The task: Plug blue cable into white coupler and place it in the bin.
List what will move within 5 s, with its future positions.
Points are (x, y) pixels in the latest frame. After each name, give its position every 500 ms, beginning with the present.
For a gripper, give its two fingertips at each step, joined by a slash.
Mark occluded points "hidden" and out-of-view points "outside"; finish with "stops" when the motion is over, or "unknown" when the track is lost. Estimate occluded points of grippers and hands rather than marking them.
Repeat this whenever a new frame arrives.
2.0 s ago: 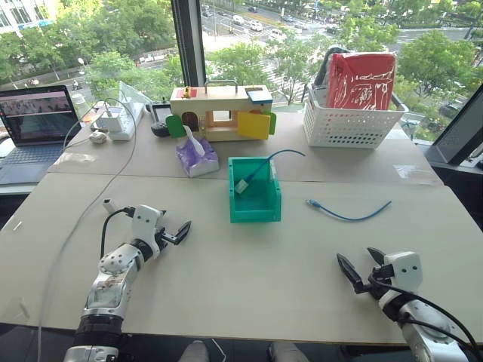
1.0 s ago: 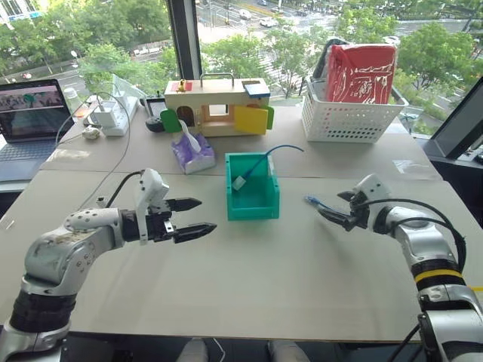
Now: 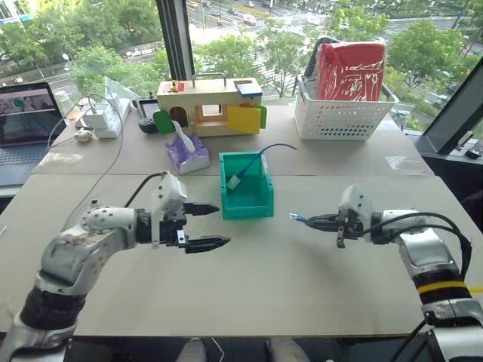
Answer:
blue network cable: (334, 223) (291, 254) (291, 256) (291, 256) (297, 255) (344, 216) (344, 213) (343, 216) (344, 219) (351, 212) (354, 201)
left gripper: (230, 239)/(220, 209) (235, 275)/(240, 240) (241, 275)/(246, 241) (249, 268)/(252, 247) (260, 261)/(261, 256) (301, 231)/(300, 225) (306, 227)/(305, 221) (306, 232)/(304, 226) (305, 236)/(303, 230) (295, 241)/(290, 210) (171, 141)/(142, 127)
right gripper: (304, 223)/(306, 219) (262, 262)/(264, 256) (270, 245)/(277, 217) (288, 229)/(301, 203) (308, 219)/(325, 195) (304, 302)/(318, 282) (301, 226)/(303, 220) (304, 225)/(303, 217) (309, 229)/(309, 222) (315, 227)/(315, 219) (315, 215)/(315, 207)

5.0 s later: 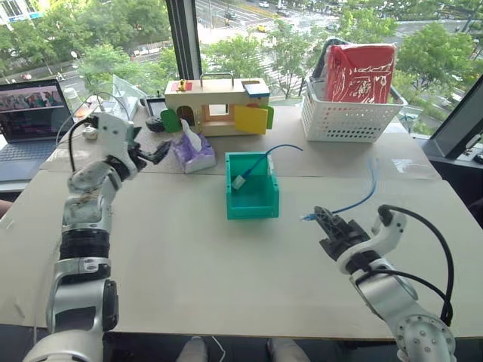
blue network cable: (354, 201) (341, 197) (340, 197) (346, 197) (360, 193) (362, 197) (351, 208) (340, 218) (335, 220) (332, 224) (331, 226)
white coupler: hidden hidden (105, 202) (125, 197) (211, 180) (247, 199) (265, 226) (284, 253) stops
left gripper: (171, 141)/(142, 127) (126, 177)/(96, 178) (125, 188)/(95, 189) (136, 194)/(125, 193) (226, 186)/(223, 179) (262, 209)/(258, 200) (276, 238)/(273, 227) (291, 266)/(288, 255) stops
right gripper: (315, 215)/(315, 207) (304, 214)/(305, 207) (304, 216)/(304, 208) (308, 215)/(309, 208) (319, 209)/(319, 201) (320, 213)/(320, 205) (310, 226)/(311, 218) (301, 240)/(301, 232) (298, 243)/(298, 235) (297, 246)/(297, 238) (298, 248)/(298, 240)

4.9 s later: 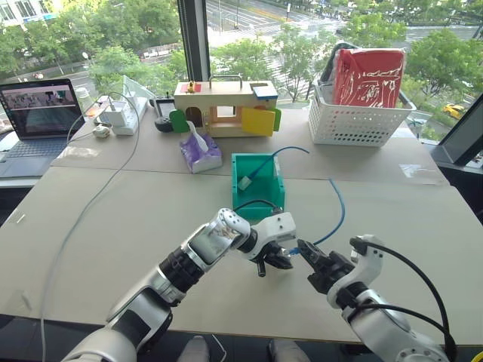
blue network cable: (331, 225) (333, 226) (328, 222) (327, 220) (325, 218) (323, 217) stops

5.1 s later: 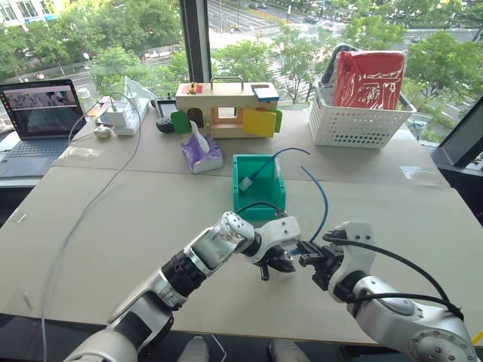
blue network cable: (319, 217) (320, 221) (317, 221) (315, 222) (313, 223) (306, 223) (303, 223) (309, 241) (380, 183) (316, 115) (251, 160)
white coupler: (287, 256) (287, 258) (287, 258) (285, 259) (282, 260) (279, 261) (277, 262) (282, 268) (336, 218) (279, 164) (260, 197)
left gripper: (295, 271)/(291, 259) (294, 271)/(291, 260) (294, 271)/(291, 260) (292, 272)/(289, 260) (289, 272)/(286, 261) (287, 273)/(283, 262) (285, 274)/(281, 262) (296, 273)/(285, 247) (259, 254)/(250, 228) (247, 227)/(235, 203) (205, 219)/(185, 201)
right gripper: (298, 250)/(297, 241) (300, 254)/(301, 246) (297, 254)/(299, 246) (293, 252)/(295, 245) (291, 254)/(293, 246) (287, 254)/(289, 247) (285, 254)/(287, 247) (291, 265)/(291, 259) (353, 210)/(352, 202) (294, 152)/(292, 144) (261, 161)/(260, 155)

